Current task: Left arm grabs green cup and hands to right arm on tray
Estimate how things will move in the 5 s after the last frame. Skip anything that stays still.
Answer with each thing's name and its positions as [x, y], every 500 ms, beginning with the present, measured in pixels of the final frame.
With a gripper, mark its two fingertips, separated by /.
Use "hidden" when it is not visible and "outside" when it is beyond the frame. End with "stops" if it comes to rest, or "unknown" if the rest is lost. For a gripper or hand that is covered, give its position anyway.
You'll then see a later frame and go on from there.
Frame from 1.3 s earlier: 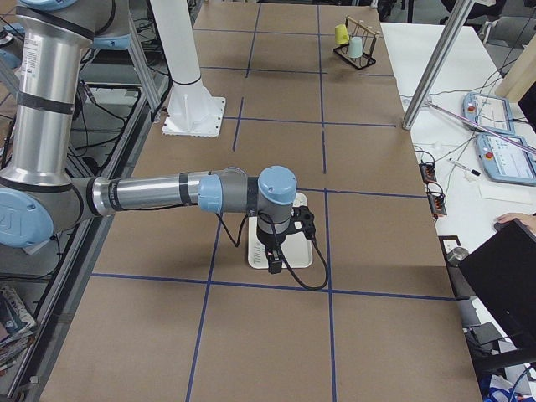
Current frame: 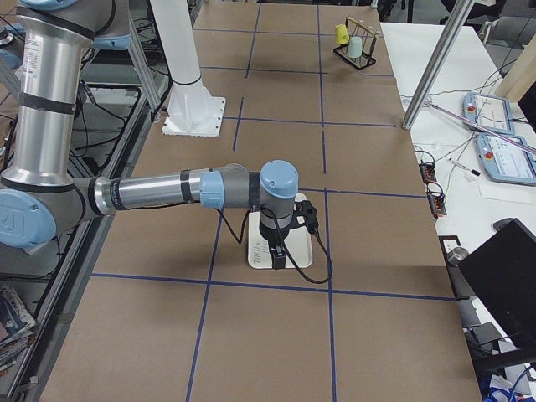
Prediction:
robot's left gripper: outside [322, 3]/[322, 9] [336, 17]/[338, 26] [346, 31]/[349, 40] [350, 38]/[353, 47] [349, 44]/[352, 53] stops

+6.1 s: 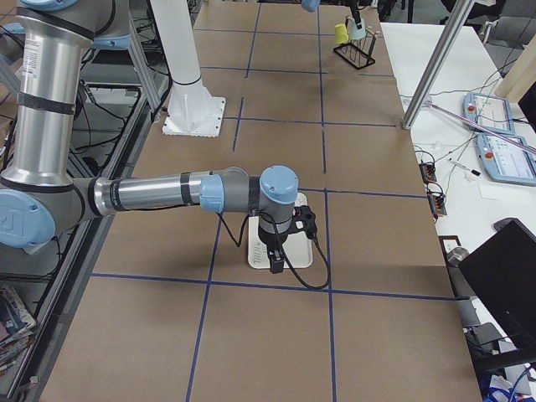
pale green cup: [357, 29] [352, 23] [343, 28] [332, 41] [321, 52] [307, 50] [295, 49] [291, 48] stops
robot's left gripper: [351, 29]/[353, 35] [344, 20]/[347, 25] [339, 34]/[344, 36] [331, 48]/[336, 47] [316, 55]/[321, 50] [302, 59]/[306, 51] [291, 55]/[296, 45] [285, 54]/[290, 43] [283, 56]/[288, 45] [282, 58]/[287, 48] [280, 60]/[286, 49]
robot's right gripper: [267, 242]/[274, 269] [277, 233]/[284, 260] [301, 196]/[304, 220] [312, 136]/[310, 159] [302, 92]/[300, 115] [288, 64]/[287, 87] [278, 48]/[276, 71] [284, 45]/[282, 67] [286, 42]/[284, 64] stops

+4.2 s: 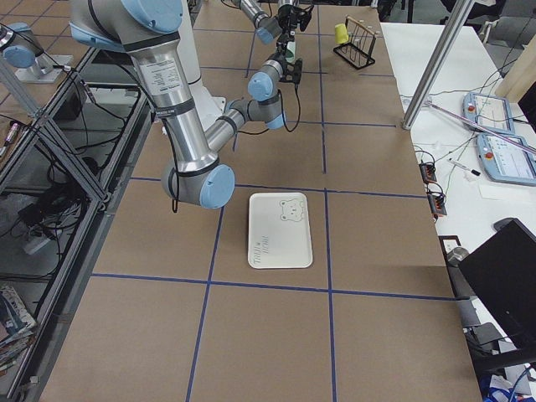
pale green cup: [288, 49] [288, 49] [287, 49] [286, 49] [286, 49] [286, 49] [285, 49] [285, 49] [286, 61] [289, 75] [295, 96]
robot's left gripper: [282, 57]/[287, 46] [281, 59]/[286, 48] [280, 60]/[285, 50] [280, 61]/[285, 50] [280, 60]/[285, 50] [280, 60]/[285, 50] [278, 61]/[286, 46] [281, 63]/[289, 48] [301, 68]/[311, 56] [313, 65]/[321, 64] [299, 44]/[300, 52]
robot's right gripper: [286, 40]/[285, 63] [286, 39]/[284, 61] [285, 38]/[283, 61] [283, 38]/[282, 59] [283, 42]/[282, 53] [283, 44]/[282, 49] [281, 47]/[281, 48] [280, 46]/[280, 46] [280, 51]/[279, 52] [291, 71]/[291, 72] [293, 97]/[293, 98]

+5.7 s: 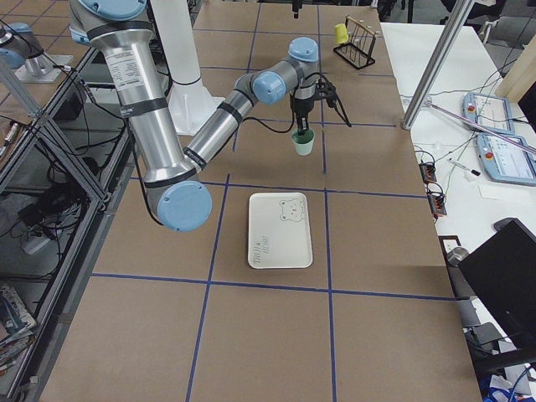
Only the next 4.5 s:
pale green cup: [303, 142] [295, 169] [288, 196] [284, 213] [284, 219] [284, 225] stops
robot's left gripper: [293, 13]/[289, 20] outside/[282, 5] outside outside stops
robot's right gripper: [300, 144]/[300, 145] [292, 174]/[292, 174] [281, 194]/[281, 195] [285, 209]/[286, 210] [282, 217]/[282, 218] [278, 215]/[280, 222] [284, 196]/[288, 217] [276, 213]/[283, 237] [260, 234]/[263, 260] [259, 233]/[261, 260]

